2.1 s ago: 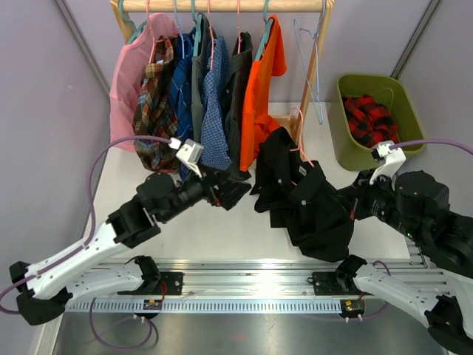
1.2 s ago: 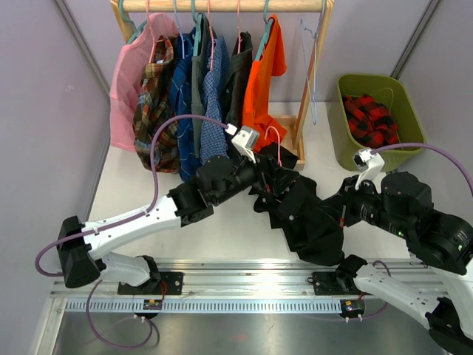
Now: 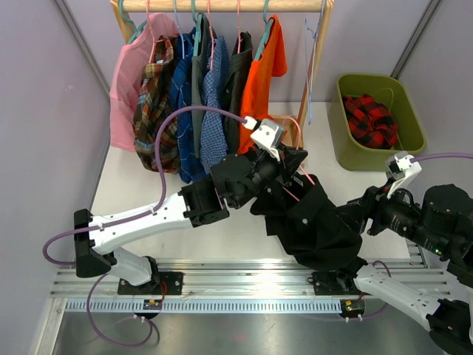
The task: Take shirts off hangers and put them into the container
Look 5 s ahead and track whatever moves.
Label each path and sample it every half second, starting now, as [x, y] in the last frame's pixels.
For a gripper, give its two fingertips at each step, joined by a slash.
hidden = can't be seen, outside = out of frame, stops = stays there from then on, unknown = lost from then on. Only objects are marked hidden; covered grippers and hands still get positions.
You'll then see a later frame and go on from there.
black button-up shirt: [307, 213] [301, 199] [296, 187] [294, 179] [292, 170] [295, 175] [290, 184] [285, 193] [285, 205] [285, 218] [285, 223]
pink wire hanger: [296, 176] [292, 155] [288, 136] [282, 120] [277, 104] [263, 108] [248, 138] [232, 168] [245, 185] [260, 201] [261, 188]
robot's left gripper: [304, 150]/[305, 150] [317, 134]/[318, 134] [305, 103]/[306, 103] [291, 89]/[292, 90] [279, 65]/[280, 66] [245, 59]/[246, 59] [190, 57]/[191, 57] [251, 128]/[251, 129] [264, 166]/[265, 167] [253, 165]/[254, 165] [249, 150]/[250, 150]
robot's right gripper: [333, 208]/[347, 201] [334, 205]/[358, 192] [337, 207]/[362, 194] [331, 206]/[355, 195] [332, 204]/[332, 204] [360, 191]/[360, 191] [394, 177]/[394, 177] [365, 186]/[365, 186] [348, 185]/[348, 185] [306, 183]/[332, 176] [315, 183]/[341, 176]

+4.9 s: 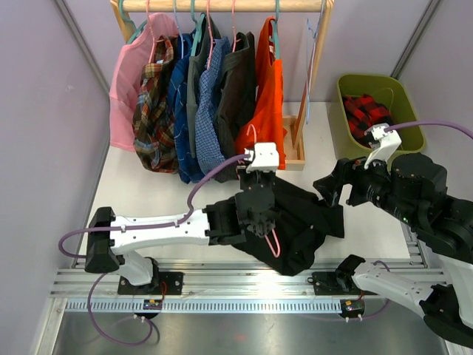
pink wire hanger: [260, 191] [269, 167] [280, 156] [289, 155] [295, 148] [296, 153] [296, 161] [279, 172] [250, 186] [261, 183] [297, 171]
robot's left gripper: [252, 154]/[253, 154] [263, 138]/[264, 137] [279, 142]/[279, 142] [292, 137]/[293, 137] [296, 136]/[297, 135] [297, 145]/[298, 145] [301, 139]/[301, 139] [285, 160]/[286, 160] [251, 147]/[252, 148] [258, 147]/[259, 147] [303, 137]/[304, 137]
robot's right gripper: [314, 182]/[341, 175] [314, 192]/[338, 183] [310, 204]/[329, 192] [309, 199]/[330, 189] [303, 195]/[324, 187] [313, 193]/[335, 187] [316, 191]/[338, 186] [318, 197]/[341, 189] [305, 199]/[324, 188] [301, 200]/[319, 188] [313, 194]/[333, 184]

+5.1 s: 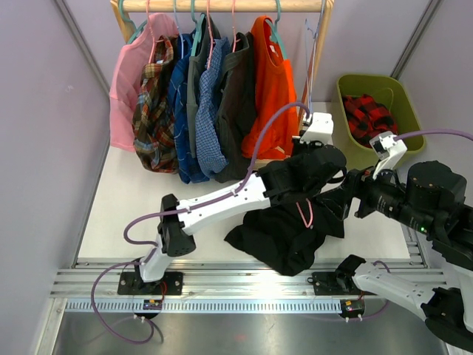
pink wire hanger: [305, 169] [303, 164] [302, 159] [301, 156] [297, 159] [297, 161] [310, 152] [326, 144] [343, 137] [345, 132] [326, 97]
robot's left gripper: [302, 142]/[303, 142] [301, 136]/[302, 136] [298, 132]/[299, 132] [299, 131]/[300, 131] [293, 126]/[294, 126] [288, 137]/[321, 141] [207, 147]/[240, 154] [189, 166]/[222, 171] [177, 172]/[209, 175] [177, 175]/[208, 177] [176, 181]/[206, 183]
robot's right gripper: [318, 194]/[339, 185] [317, 197]/[338, 190] [308, 203]/[325, 197] [312, 200]/[319, 198] [322, 199]/[323, 199] [325, 199]/[326, 199] [347, 190]/[347, 190] [383, 174]/[384, 173] [425, 168]/[425, 168] [398, 162]/[398, 162] [375, 127]/[375, 127]

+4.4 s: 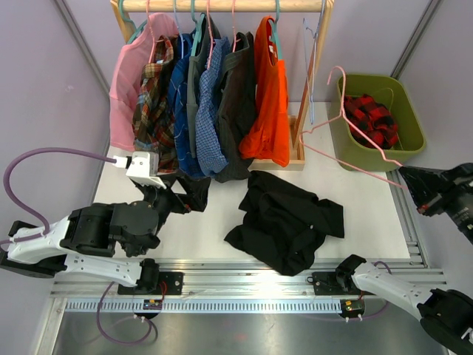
black button-up shirt: [285, 223] [285, 223] [285, 223] [285, 223] [285, 223] [285, 223] [285, 223] [275, 224] [249, 217] [265, 215] [307, 194]
pink wire hanger: [348, 137] [328, 101] [313, 69] [317, 48] [308, 55] [299, 59] [304, 66] [297, 64] [302, 67] [300, 65] [298, 64]
robot's left gripper: [177, 175]/[208, 177] [176, 180]/[206, 182] [177, 185]/[206, 187] [175, 188]/[203, 189] [175, 189]/[203, 190] [175, 189]/[203, 191] [175, 193]/[202, 194] [172, 195]/[199, 195] [167, 198]/[193, 197] [165, 199]/[191, 198] [171, 198]/[199, 198]
robot's right gripper: [403, 165]/[404, 165] [378, 133]/[379, 132] [346, 83]/[347, 83] [347, 58]/[347, 58] [333, 79]/[333, 79] [330, 87]/[366, 89] [295, 177]/[324, 176] [270, 231]/[294, 233] [241, 217]/[256, 219] [265, 222]/[265, 222] [320, 181]/[320, 181]

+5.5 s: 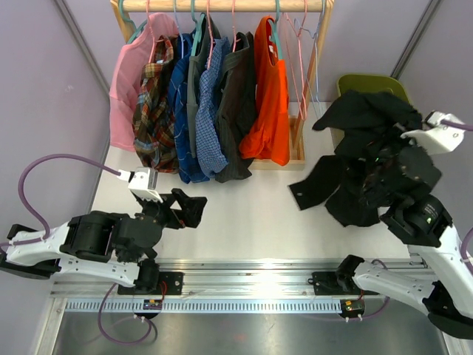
black button-up shirt: [361, 157] [376, 114] [386, 84] [391, 65] [372, 92] [375, 117] [377, 115] [373, 120] [375, 126] stops
robot's left gripper: [177, 195]/[205, 198] [176, 194]/[202, 197] [175, 188]/[202, 191] [173, 188]/[200, 190] [172, 188]/[200, 190] [174, 189]/[201, 191] [180, 191]/[208, 193] [184, 194]/[211, 197] [182, 196]/[208, 198] [184, 198]/[209, 201] [194, 202]/[219, 208]
robot's right gripper: [393, 124]/[393, 124] [434, 37]/[434, 37] outside outside [392, 43]/[392, 43] [397, 114]/[397, 114] [399, 103]/[399, 103] [371, 126]/[387, 140] [384, 76]/[403, 93] [360, 135]/[383, 150] [353, 174]/[377, 187]

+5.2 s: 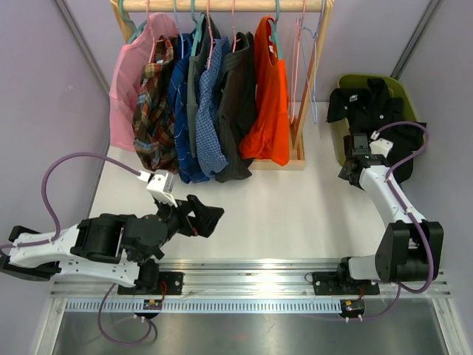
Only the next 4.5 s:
black button-up shirt: [378, 127] [378, 127] [378, 125] [378, 123] [378, 122] [381, 111] [375, 113] [376, 117] stops
robot's left gripper: [197, 204]/[222, 209] [201, 206]/[226, 212] [195, 205]/[219, 210] [199, 207]/[224, 213] [198, 207]/[223, 212] [196, 207]/[220, 211] [184, 203]/[207, 205] [182, 204]/[205, 205] [180, 205]/[202, 206] [175, 207]/[195, 206]
robot's right gripper: [354, 180]/[378, 192] [366, 183]/[389, 196] [373, 183]/[393, 197] [385, 184]/[387, 186] [397, 170]/[397, 170] [411, 110]/[411, 110] [382, 86]/[382, 86] [354, 121]/[366, 129] [370, 73]/[387, 85] [349, 92]/[349, 92]

